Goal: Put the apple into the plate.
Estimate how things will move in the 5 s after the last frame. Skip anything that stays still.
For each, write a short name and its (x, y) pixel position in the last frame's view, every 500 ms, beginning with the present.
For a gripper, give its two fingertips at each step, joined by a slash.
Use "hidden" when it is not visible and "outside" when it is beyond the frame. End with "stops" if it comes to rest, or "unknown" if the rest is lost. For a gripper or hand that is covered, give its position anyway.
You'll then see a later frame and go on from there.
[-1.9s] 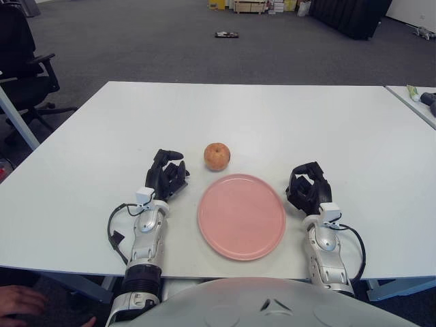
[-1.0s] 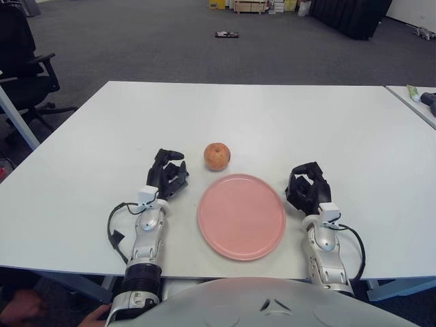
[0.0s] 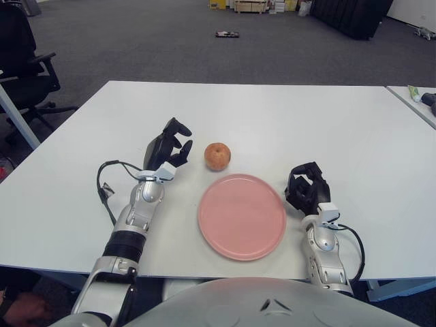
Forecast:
red apple: (217, 157) (217, 156) (219, 155) (221, 153) (226, 155) (231, 157) stops
left robot gripper: (191, 141)/(191, 134) (203, 151)/(201, 126) (211, 163)/(209, 124) (212, 173)/(213, 130) (216, 176)/(220, 135) (220, 171)/(225, 131) (220, 157)/(223, 114) (219, 144)/(221, 97) (225, 137)/(228, 88) (237, 150)/(248, 102) (236, 163)/(253, 119)

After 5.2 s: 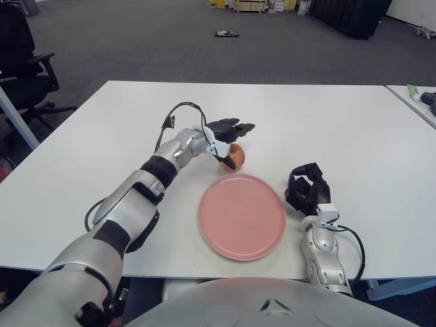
left robot gripper: (234, 168)/(254, 125) (230, 173)/(248, 134) (228, 172)/(245, 132) (227, 172)/(245, 131) (227, 173)/(247, 132) (228, 172)/(251, 139) (228, 171)/(255, 147) (229, 170)/(256, 149) (229, 169)/(256, 151) (229, 169)/(255, 150) (227, 170)/(249, 149)

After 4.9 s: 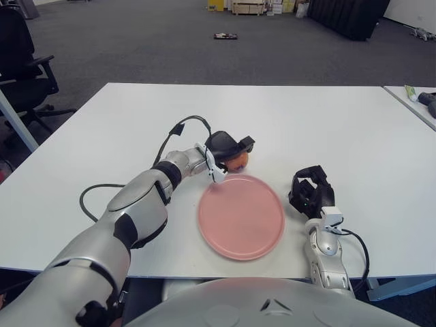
red apple: (235, 158) (232, 157) (224, 155) (216, 146) (215, 136) (219, 140) (232, 172) (232, 208) (237, 219) (244, 212) (248, 206)
left robot gripper: (228, 170)/(251, 150) (225, 172)/(244, 148) (219, 170)/(235, 144) (213, 161)/(227, 134) (213, 153)/(226, 123) (217, 158)/(232, 126) (224, 190)/(249, 159) (217, 221)/(253, 202) (222, 230)/(259, 213) (230, 223)/(265, 206) (236, 218)/(269, 198)

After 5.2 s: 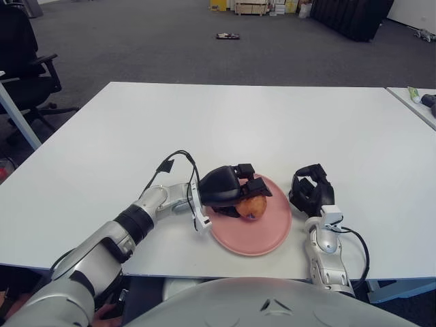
left robot gripper: (238, 216)/(271, 195) (238, 224)/(277, 183) (235, 204)/(264, 156) (223, 168)/(237, 115) (208, 159)/(212, 111) (191, 159)/(188, 118) (179, 153)/(175, 128) (178, 146)/(179, 139) (182, 149)/(182, 143) (187, 153)/(186, 147) (193, 159)/(192, 153)

